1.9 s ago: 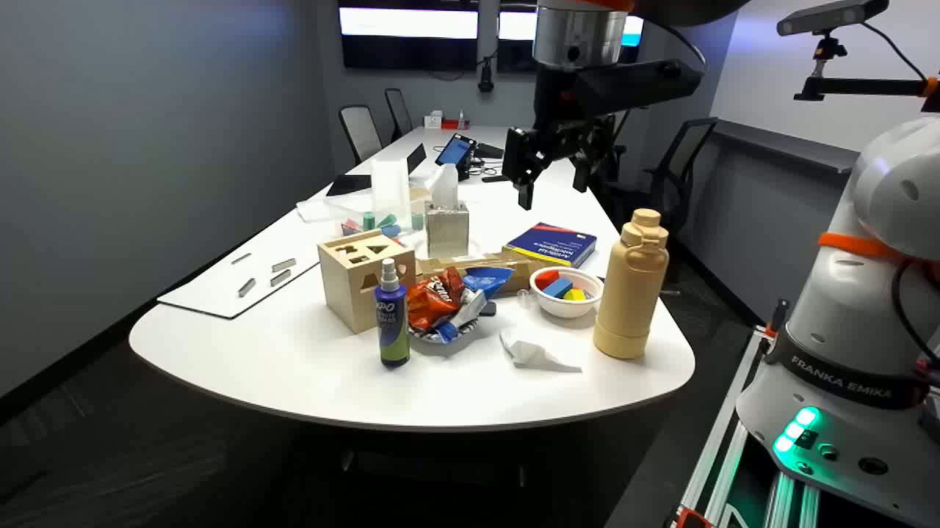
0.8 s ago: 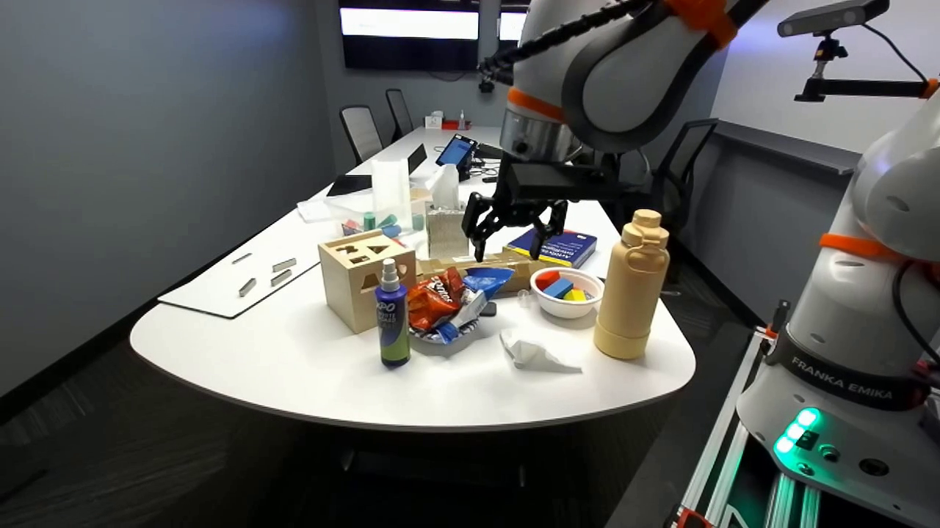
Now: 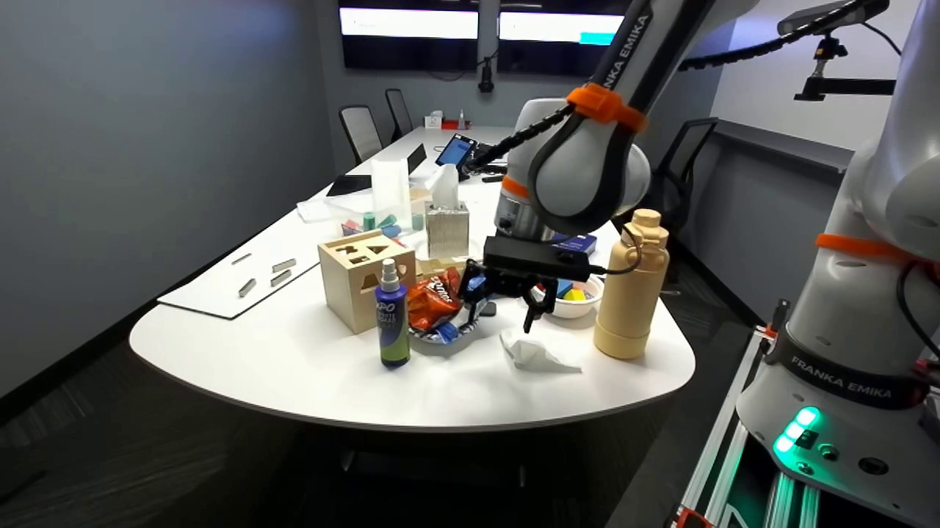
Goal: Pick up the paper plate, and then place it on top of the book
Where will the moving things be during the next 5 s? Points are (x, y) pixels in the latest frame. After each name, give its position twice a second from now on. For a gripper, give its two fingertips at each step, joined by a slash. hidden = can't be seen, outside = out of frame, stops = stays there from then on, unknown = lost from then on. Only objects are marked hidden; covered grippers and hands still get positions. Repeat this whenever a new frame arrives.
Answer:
patterned paper plate: (444, 326) (444, 326) (444, 326) (444, 326) (441, 324) (437, 323) (433, 321) (429, 319) (428, 317) stops
orange chip bag: (433, 299) (433, 299) (433, 299) (433, 299) (430, 298) (428, 295) (424, 293) (419, 292) (416, 291) stops
blue snack bag: (474, 296) (474, 296) (472, 296) (470, 296) (467, 295) (463, 293) (459, 292) (456, 289) (453, 288) (450, 284) (449, 281)
gripper: (523, 330)/(472, 324) (513, 341)/(465, 328) (522, 345)/(476, 331) (514, 342)/(470, 327) (506, 341)/(462, 326) (497, 340)/(454, 324) (493, 341)/(451, 324) (486, 343)/(444, 326) (483, 343)/(441, 325) (478, 337)/(438, 317) (481, 333)/(443, 311)

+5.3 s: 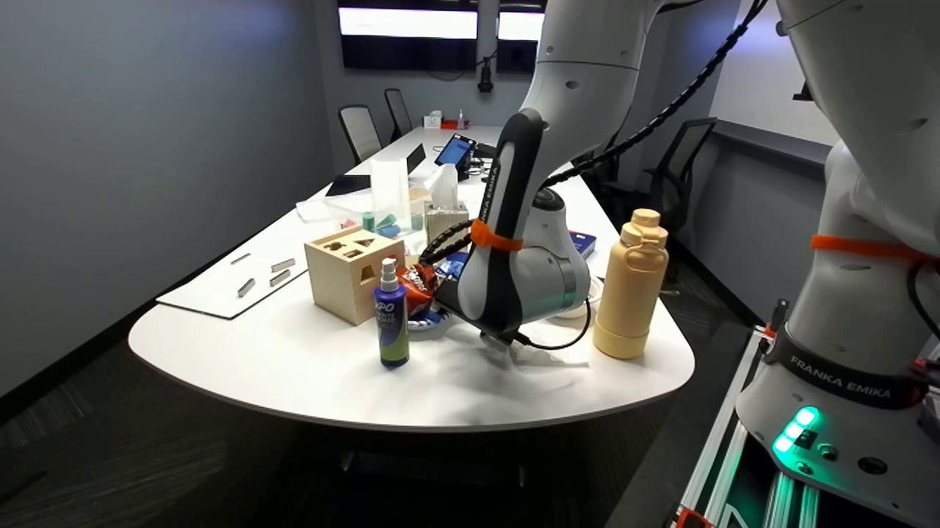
patterned paper plate: (423, 312) (424, 313) (425, 314) (429, 313) (434, 312) (439, 311) (438, 311) (447, 310) (447, 289) (440, 256) (441, 212)
orange chip bag: (413, 286) (413, 284) (413, 281) (415, 280) (419, 281) (423, 282) (425, 286) (434, 286) (430, 264) (420, 232) (424, 193)
blue snack bag: (448, 280) (448, 279) (448, 278) (450, 277) (454, 276) (458, 276) (460, 274) (472, 273) (469, 253) (461, 220) (464, 179)
gripper: (481, 337)/(443, 315) (476, 343)/(438, 323) (456, 336)/(434, 325) (440, 327)/(435, 324) (443, 324)/(439, 322) (465, 321)/(460, 319) (466, 318)/(461, 315) (480, 318)/(476, 315) (476, 298)/(472, 295) (465, 264)/(461, 261) (472, 221)/(468, 218)

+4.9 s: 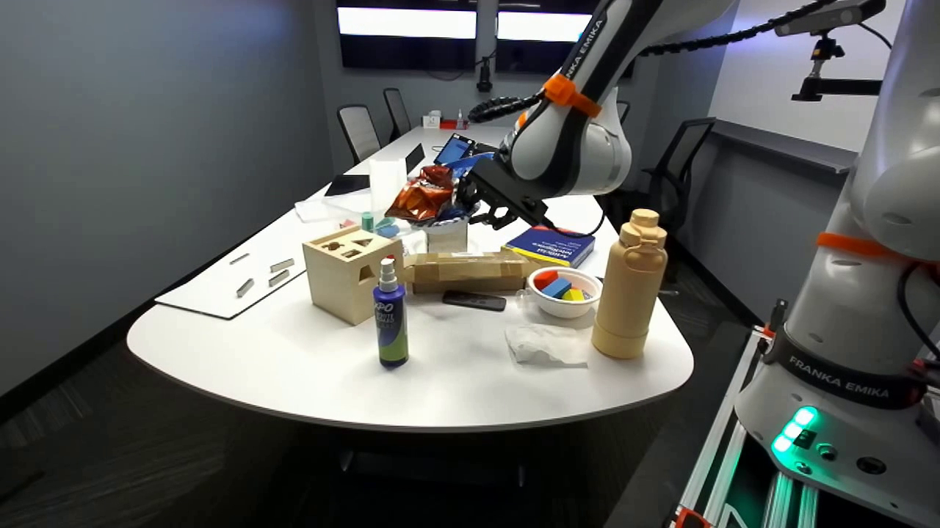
patterned paper plate: (438, 214) (465, 198) (496, 197) (528, 197) (555, 198) (554, 212) (552, 226) (549, 230) (551, 233) stops
orange chip bag: (420, 195) (450, 177) (482, 177) (513, 179) (540, 182) (539, 197) (538, 211) stops
blue snack bag: (461, 180) (486, 168) (515, 170) (543, 173) (568, 178) (566, 194) (564, 210) (561, 213) (562, 216) stops
gripper: (469, 225)/(465, 223) (493, 206)/(490, 203) (528, 199)/(525, 196) (560, 202)/(558, 199) (574, 211)/(571, 208) (573, 228)/(570, 225) (569, 235)/(567, 232) (572, 241)/(565, 234) (583, 243)/(563, 222) (594, 239)/(572, 215) (609, 226)/(586, 203)

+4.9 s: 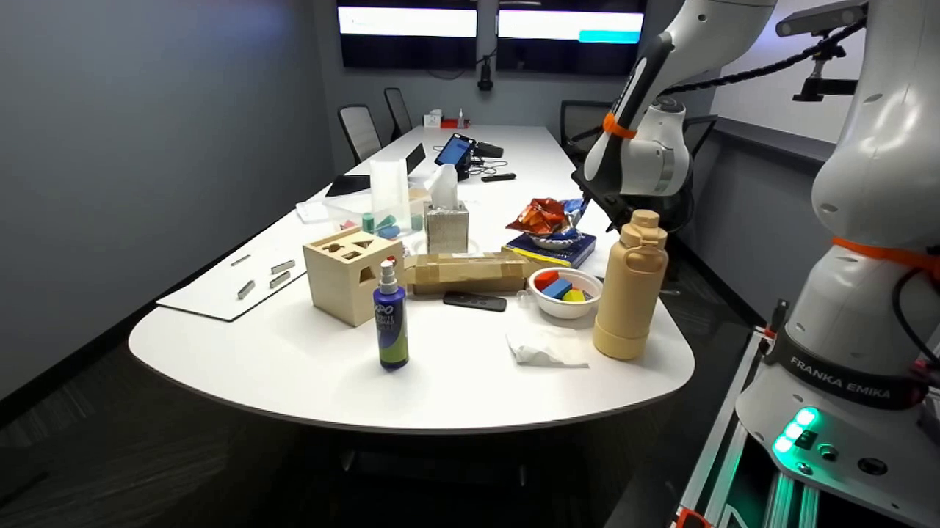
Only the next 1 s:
gripper: (607, 229)/(584, 206) (613, 205)/(587, 183) (601, 208)/(570, 191)

